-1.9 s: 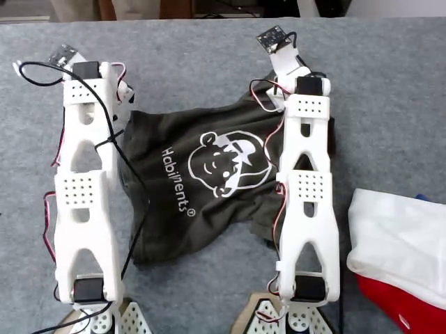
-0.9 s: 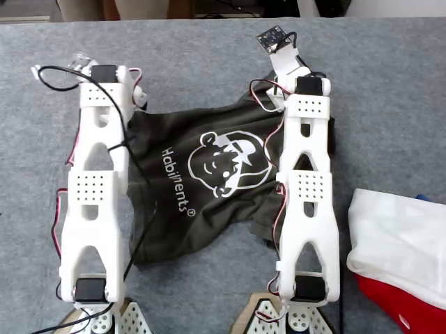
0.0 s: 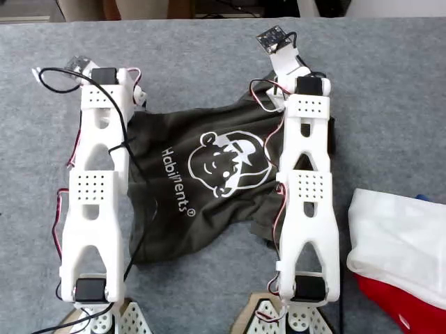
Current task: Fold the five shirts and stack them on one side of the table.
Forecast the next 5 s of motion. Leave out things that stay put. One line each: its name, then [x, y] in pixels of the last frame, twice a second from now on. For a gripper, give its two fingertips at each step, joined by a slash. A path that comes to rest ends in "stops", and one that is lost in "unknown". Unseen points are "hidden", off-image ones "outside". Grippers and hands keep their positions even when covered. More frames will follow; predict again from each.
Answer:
dark olive printed T-shirt: [224, 171] [224, 171] [222, 165] [220, 161] [221, 167] [222, 173] [223, 177] [224, 177] [224, 178] [224, 179] [224, 182]
left gripper: [142, 117]/[134, 104] [137, 113]/[134, 111] [126, 90]/[123, 87] [117, 74]/[114, 71] [118, 85]/[115, 83] [119, 97]/[116, 94] [120, 104]/[116, 101] stops
right gripper: [284, 99]/[290, 96] [284, 99]/[290, 96] [294, 87]/[300, 84] [299, 84]/[306, 81] [289, 115]/[301, 111] [278, 147]/[296, 141] [271, 160]/[292, 152] [268, 145]/[289, 137] [265, 131]/[287, 122] [256, 137]/[278, 126] [256, 160]/[273, 152]

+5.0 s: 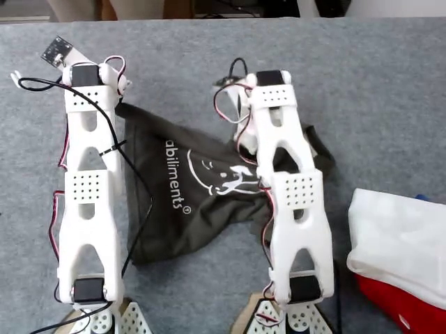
dark olive printed T-shirt: [224, 182] [224, 181] [224, 181] [224, 181] [224, 181] [224, 181] [226, 177] [226, 161] [222, 138] [225, 123] [223, 134]
left gripper: [121, 106]/[118, 103] [121, 106]/[118, 103] [121, 106]/[118, 103] [121, 106]/[118, 103] [121, 106]/[118, 103] [122, 107]/[119, 105] [123, 107]/[119, 104] [123, 104]/[119, 102] [114, 58]/[109, 54] [90, 41]/[85, 35] [54, 33]/[48, 28]
right gripper: [256, 160]/[273, 152] [261, 124]/[272, 117] [259, 126]/[275, 119] [258, 128]/[278, 121] [255, 130]/[270, 123] [255, 130]/[263, 127] [269, 103]/[275, 100] [284, 43]/[291, 40] [301, 6]/[311, 3] [342, 15]/[353, 12] [385, 61]/[397, 59]

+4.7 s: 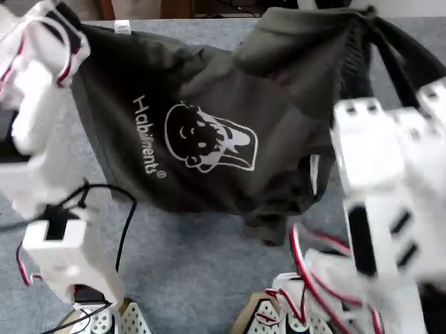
dark olive printed T-shirt: [226, 117] [220, 146] [215, 159] [214, 149] [212, 138] [209, 159] [208, 176] stops
left gripper: [81, 33]/[75, 28] [36, 33]/[30, 28] [17, 45]/[10, 39] [35, 73]/[28, 68] [52, 101]/[45, 96] [86, 126]/[74, 122] [110, 147]/[94, 143] [115, 163]/[98, 157] [119, 179]/[101, 171] [119, 187]/[106, 181] [118, 178]/[113, 174]
right gripper: [358, 18]/[369, 15] [403, 89]/[415, 88] [412, 112]/[423, 111] [364, 62]/[375, 60] [316, 11]/[327, 10] [281, 67]/[299, 60] [262, 122]/[286, 112] [263, 139]/[288, 128] [264, 156]/[290, 144] [266, 164]/[285, 156] [269, 163]/[276, 159]

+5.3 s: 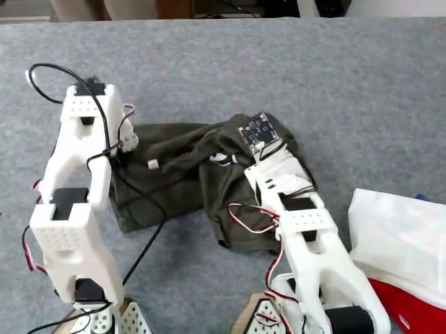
dark olive printed T-shirt: [208, 177] [211, 163] [216, 152] [227, 176] [229, 198] [205, 152] [199, 140] [197, 135] [205, 171] [206, 178] [208, 184]
left gripper: [123, 164]/[118, 161] [111, 119]/[105, 115] [93, 82]/[86, 77] [45, 111]/[39, 106] [10, 139]/[4, 133] [33, 73]/[26, 68] [51, 59]/[44, 54] [67, 57]/[61, 53] [102, 118]/[97, 114] [105, 170]/[100, 166] [108, 212]/[102, 209]
right gripper: [269, 163]/[276, 159] [302, 108]/[310, 105] [355, 60]/[365, 58] [425, 94]/[432, 89] [429, 128]/[431, 119] [349, 23]/[359, 20] [315, 7]/[325, 5] [293, 14]/[301, 10] [298, 72]/[307, 69] [303, 155]/[310, 151] [306, 224]/[313, 219]

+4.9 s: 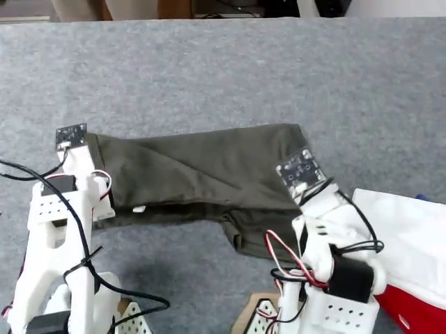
left gripper: [108, 211]/[103, 207] [107, 217]/[98, 214] [109, 180]/[84, 174] [110, 165]/[87, 158] [112, 179]/[90, 172] [103, 186]/[84, 178] [104, 186]/[84, 181] [106, 197]/[85, 195] [95, 212]/[77, 212] [96, 213]/[77, 213] [97, 215]/[79, 215]
right gripper: [307, 221]/[314, 217] [301, 235]/[309, 229] [298, 230]/[332, 182] [288, 176]/[319, 147] [287, 145]/[315, 127] [286, 137]/[311, 124] [274, 129]/[299, 117] [251, 159]/[276, 145] [248, 199]/[270, 184] [251, 212]/[272, 196] [256, 222]/[275, 205]

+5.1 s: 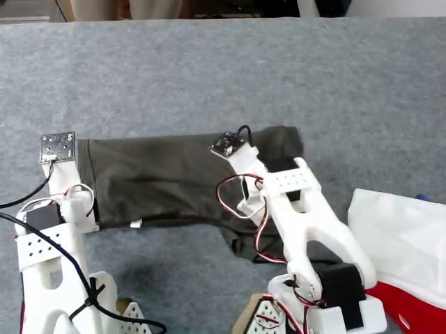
left gripper: [98, 216]/[79, 216] [98, 216]/[79, 216] [98, 216]/[79, 216] [98, 216]/[79, 216] [98, 216]/[79, 216] [99, 217]/[81, 217] [100, 218]/[81, 218] [99, 218]/[81, 218] [99, 217]/[81, 217] [103, 217]/[84, 217] [109, 218]/[90, 217]
right gripper: [256, 224]/[276, 207] [257, 241]/[275, 216] [257, 241]/[275, 215] [257, 230]/[277, 208] [261, 240]/[292, 195] [264, 241]/[305, 183] [261, 232]/[303, 175] [257, 228]/[298, 168] [253, 223]/[292, 160] [257, 207]/[292, 154] [267, 184]/[296, 150]

